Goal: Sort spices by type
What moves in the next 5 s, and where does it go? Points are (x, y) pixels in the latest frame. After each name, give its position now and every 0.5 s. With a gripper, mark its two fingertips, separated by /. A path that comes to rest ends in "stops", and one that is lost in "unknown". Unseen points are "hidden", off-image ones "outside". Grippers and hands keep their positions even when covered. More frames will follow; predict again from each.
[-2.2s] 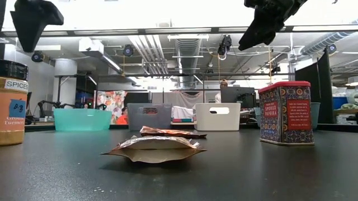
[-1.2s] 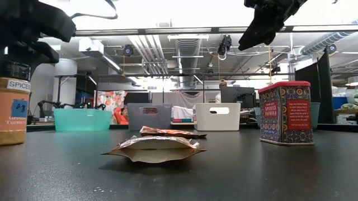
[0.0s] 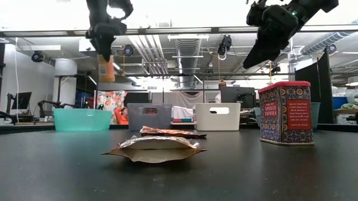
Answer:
ground turmeric jar: (106, 65) (100, 81) (95, 98) (93, 106) (93, 108) (93, 111) stops
left gripper: (108, 61)/(100, 60) (104, 77)/(95, 76) (99, 93)/(89, 92) (97, 102)/(86, 100) (97, 105)/(86, 103) (98, 108)/(86, 106) (99, 110)/(86, 108) (100, 103)/(88, 103) (109, 76)/(97, 77) (130, 50)/(126, 54) (149, 61)/(147, 67)
right gripper: (243, 64)/(244, 68) (241, 62)/(242, 66) (239, 60)/(240, 63) (239, 60)/(240, 63) (239, 60)/(240, 63) (239, 60)/(240, 63) (239, 60)/(240, 63) (239, 60)/(240, 63) (238, 59)/(239, 62) (235, 55)/(237, 59) (234, 55)/(236, 58)

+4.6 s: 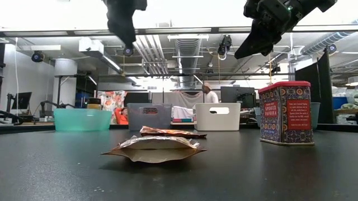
orange spice packet: (172, 133) (172, 133) (174, 133) (176, 132) (182, 110) (192, 72) (197, 63) (203, 69) (210, 73) (217, 70) (219, 69)
left gripper: (134, 45)/(131, 50) (152, 65)/(150, 71) (155, 94)/(153, 98) (158, 122)/(156, 125) (167, 112)/(166, 114) (183, 75)/(182, 78) (191, 67)/(190, 70) (189, 72)/(188, 74) (189, 72)/(188, 74) (205, 52)/(203, 57) (213, 63)/(212, 68)
right gripper: (234, 55)/(236, 58) (234, 55)/(236, 58) (237, 53)/(238, 58) (239, 51)/(240, 57) (237, 51)/(239, 60) (229, 54)/(234, 66) (211, 56)/(220, 71) (215, 61)/(220, 68) (220, 63)/(223, 66) (224, 61)/(226, 63) (224, 59)/(227, 60)

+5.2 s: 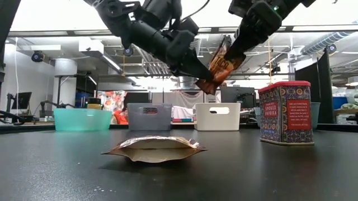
orange spice packet: (221, 68) (225, 67) (229, 66) (225, 61) (224, 60) (224, 53) (224, 46) (228, 51) (216, 79) (211, 99) (213, 107)
left gripper: (213, 75)/(212, 80) (217, 66)/(214, 73) (221, 58)/(216, 66) (225, 65)/(217, 69) (221, 73)/(217, 74) (218, 71)/(215, 76) (216, 70)/(213, 79) (192, 54)/(190, 61) (163, 0)/(154, 0) outside outside
right gripper: (224, 58)/(227, 59) (229, 56)/(232, 58) (234, 55)/(237, 56) (230, 50)/(233, 51) (230, 49)/(233, 50) (229, 41)/(232, 42) (229, 33)/(232, 35) (232, 40)/(235, 41) (216, 68)/(219, 69) (211, 89)/(213, 90) (212, 98)/(215, 98)

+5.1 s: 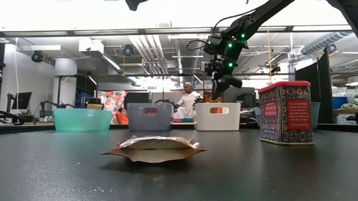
left gripper: outside outside outside (162, 2)/(161, 4) (160, 5)/(159, 16) (150, 23)/(149, 34) (148, 39)/(147, 49) (151, 38)/(150, 48) (152, 37)/(152, 46) (153, 36)/(154, 43) (154, 36)/(155, 43)
right gripper: (213, 99)/(215, 99) (213, 102)/(215, 102) (212, 101)/(215, 103) (214, 89)/(218, 95) (219, 63)/(222, 73) (232, 35)/(234, 41) (244, 9)/(249, 20) (253, 8)/(285, 39) (257, 35)/(289, 56) (260, 61)/(293, 72) (264, 78)/(294, 84)

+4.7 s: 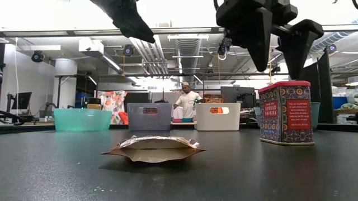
patterned smoked paprika tin: (286, 113) (287, 113) (288, 113) (283, 109) (256, 85) (222, 66) (205, 61) (199, 59) (191, 53) (188, 50) (178, 23)
left gripper: (154, 36)/(155, 42) (154, 36)/(155, 43) (154, 37)/(155, 43) (154, 36)/(155, 43) (154, 24)/(161, 35) (155, 13)/(165, 29) (167, 32)/(173, 45) (186, 57)/(183, 63) (187, 56)/(183, 58) (187, 55)/(183, 56) (179, 24)/(175, 26)
right gripper: (261, 71)/(294, 79) (266, 83)/(294, 88) (271, 95)/(294, 96) (274, 101)/(290, 100) (256, 80)/(265, 79) (226, 63)/(232, 62) (208, 59)/(213, 58) (199, 55)/(204, 55) (191, 50)/(196, 50) (190, 36)/(194, 34) (200, 11)/(202, 12)

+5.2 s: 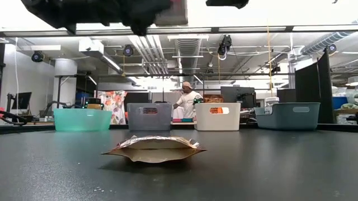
patterned smoked paprika tin: (171, 5) (158, 5) (163, 11) (165, 16) (164, 20) (170, 27) (162, 53) (151, 84) (149, 103) (149, 108) (148, 113)
left gripper: (173, 3)/(169, 6) (158, 4)/(156, 7) (165, 12)/(162, 14) (169, 18)/(165, 20) (167, 20)/(164, 22) (156, 22)/(153, 29) (139, 6)/(135, 12) (124, 0)/(121, 1) (121, 0)/(119, 3) (122, 0)/(121, 4) (123, 0)/(121, 5)
right gripper: (206, 0)/(206, 3) (188, 0)/(192, 1) (179, 0)/(182, 6) (174, 0)/(176, 9) (166, 8)/(171, 13) (171, 16)/(174, 19) (164, 46)/(167, 48) (152, 78)/(155, 78) (150, 95)/(153, 95) (150, 100)/(153, 100) (150, 104)/(153, 104)

